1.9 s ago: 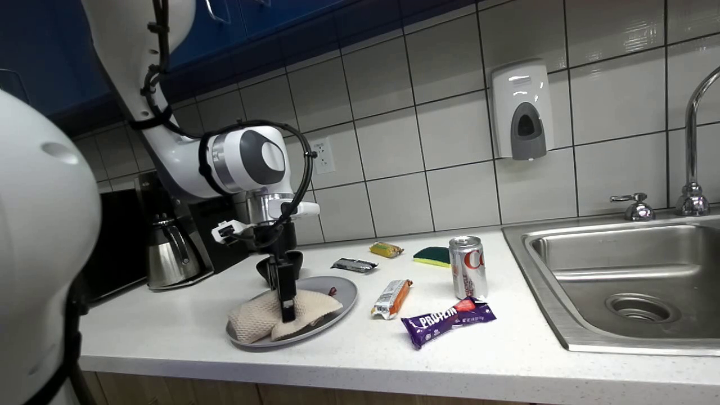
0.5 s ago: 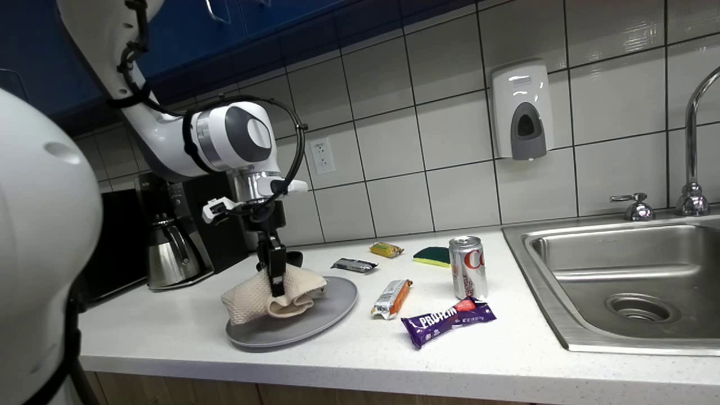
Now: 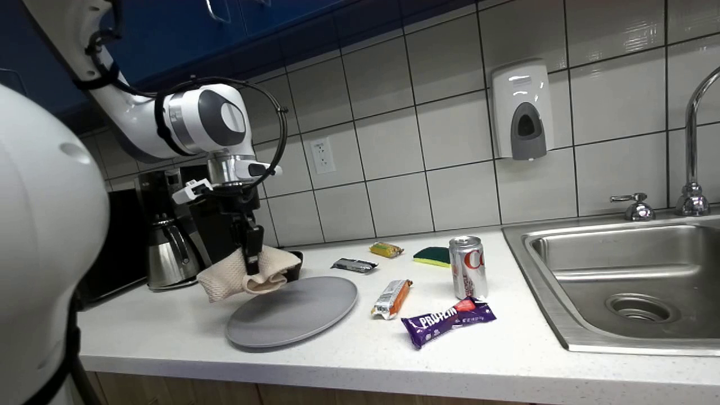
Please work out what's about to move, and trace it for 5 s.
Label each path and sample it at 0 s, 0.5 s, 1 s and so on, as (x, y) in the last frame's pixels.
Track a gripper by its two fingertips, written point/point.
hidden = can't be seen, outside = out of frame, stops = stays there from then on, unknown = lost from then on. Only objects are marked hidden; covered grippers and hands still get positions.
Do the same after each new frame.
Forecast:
beige cloth: (248, 273) (226, 267) (211, 276) (207, 289) (207, 302) stops
gripper: (254, 273)/(252, 272) (233, 264)/(231, 264) (213, 275)/(210, 274) (213, 288)/(210, 288) (215, 296)/(205, 295) (223, 290)/(198, 288) (230, 277)/(201, 275) (236, 272)/(203, 270) (237, 271)/(202, 270) (241, 273)/(206, 272) (266, 270)/(231, 274)

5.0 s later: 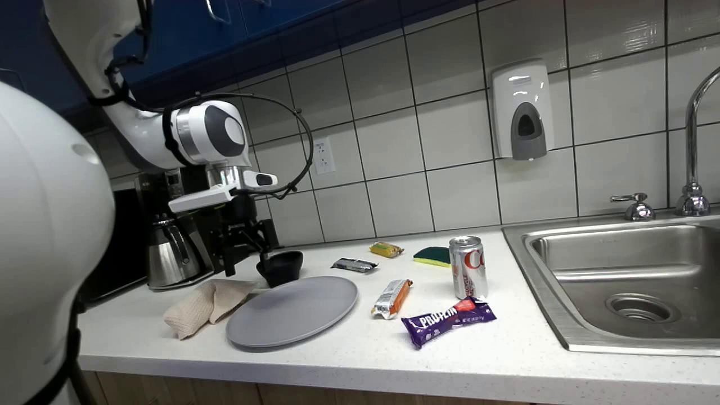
orange and white snack bar: (391, 299) (391, 299) (391, 299) (391, 299) (391, 299) (391, 299) (391, 299) (391, 299) (391, 299) (388, 289) (371, 272)
gripper: (266, 270)/(231, 274) (284, 264)/(250, 269) (311, 266)/(276, 272) (345, 265)/(309, 271) (378, 268)/(341, 272) (396, 279)/(359, 280) (408, 285)/(370, 285) (415, 293)/(377, 292) (411, 299)/(387, 298) (402, 291)/(385, 291) (387, 267)/(370, 268)

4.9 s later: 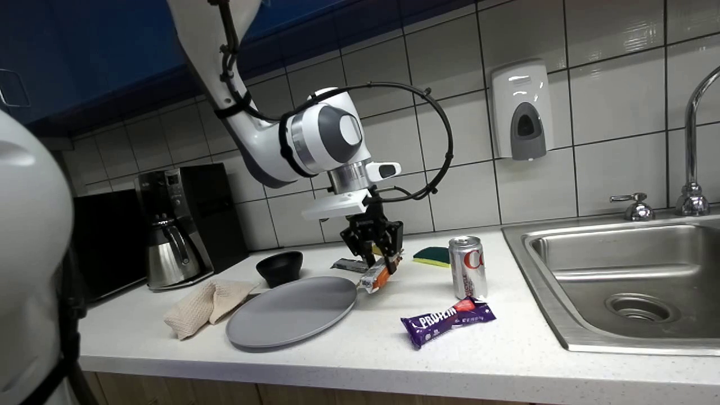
orange and white snack bar: (379, 272) (350, 270) (318, 273) (289, 282) (270, 293) (259, 301) (252, 306) (256, 313) stops
gripper: (392, 273)/(376, 273) (365, 266)/(348, 268) (331, 269)/(315, 272) (299, 276)/(282, 278) (286, 290)/(269, 292) (271, 297)/(254, 299) (266, 302)/(249, 304) (275, 294)/(241, 298) (299, 276)/(266, 277) (325, 269)/(298, 268) (351, 266)/(327, 263)

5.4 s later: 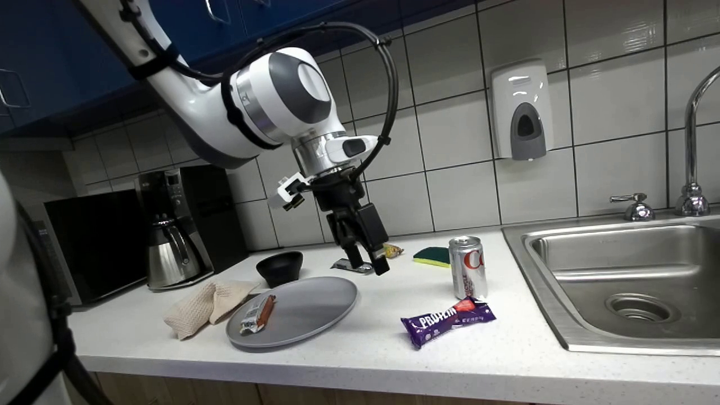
purple protein bar: (448, 321) (448, 321) (448, 321) (448, 321) (447, 320) (442, 317) (433, 305) (420, 277) (391, 256) (354, 265) (316, 274)
gripper: (384, 271)/(357, 267) (416, 279)/(386, 274) (434, 292)/(404, 282) (456, 301)/(423, 288) (457, 321)/(425, 305) (443, 320)/(424, 310) (432, 314)/(427, 311) (425, 280)/(420, 278) (391, 253)/(386, 252) (346, 262)/(341, 261) (314, 273)/(308, 273)

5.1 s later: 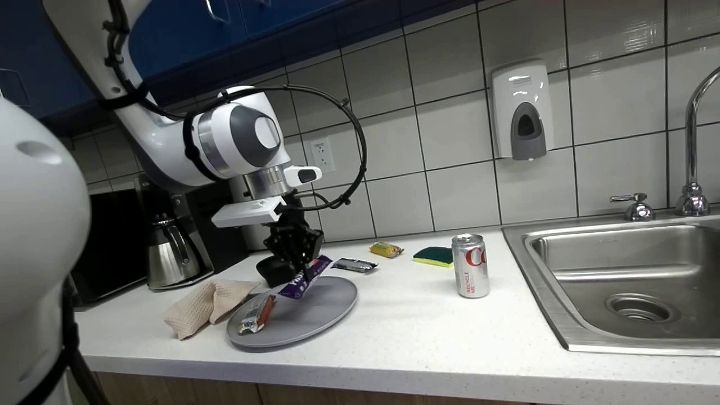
purple protein bar: (306, 277) (299, 286) (293, 296) (285, 302) (278, 309) (272, 314) stops
gripper: (309, 277)/(304, 277) (305, 291)/(298, 292) (296, 295)/(289, 296) (279, 299)/(272, 301) (279, 304)/(272, 305) (289, 300)/(262, 306) (303, 284)/(263, 290) (311, 275)/(271, 280) stops

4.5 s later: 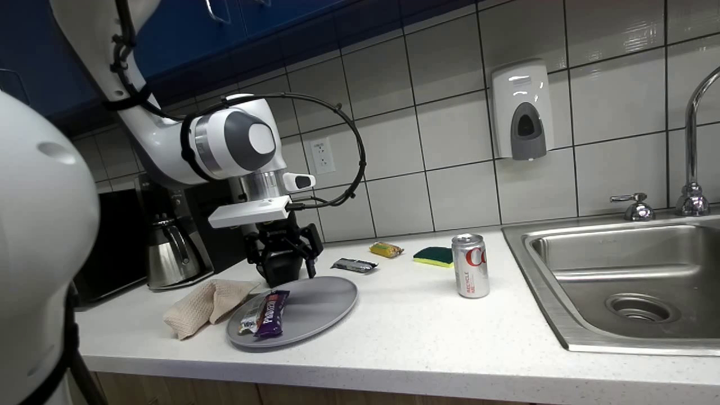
gripper: (311, 275)/(271, 280) (314, 274)/(275, 278) (335, 257)/(297, 262) (347, 246)/(312, 249) (357, 246)/(326, 247) (365, 255)/(335, 254) (373, 266)/(342, 268) (370, 253)/(338, 259) (357, 242)/(325, 251) stops

